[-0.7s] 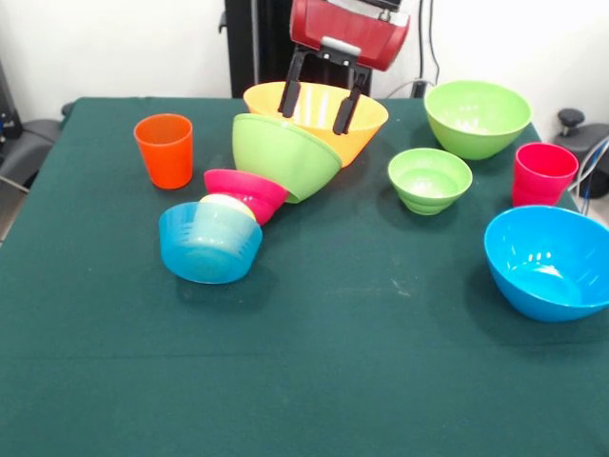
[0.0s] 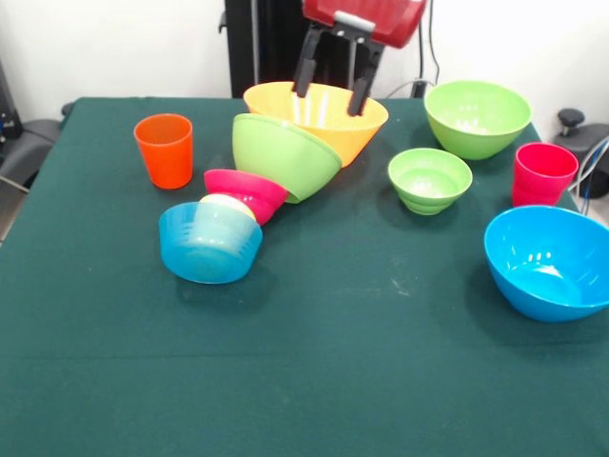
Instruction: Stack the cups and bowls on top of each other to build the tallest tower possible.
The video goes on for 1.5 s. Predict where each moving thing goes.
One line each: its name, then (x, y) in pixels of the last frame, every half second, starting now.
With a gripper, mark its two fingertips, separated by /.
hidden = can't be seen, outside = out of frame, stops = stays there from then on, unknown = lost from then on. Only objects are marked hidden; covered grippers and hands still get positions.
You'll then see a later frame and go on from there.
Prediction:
gripper: (349, 112)/(309, 97) (389, 108)/(352, 94) (367, 125)/(333, 110) (351, 135)/(320, 120)

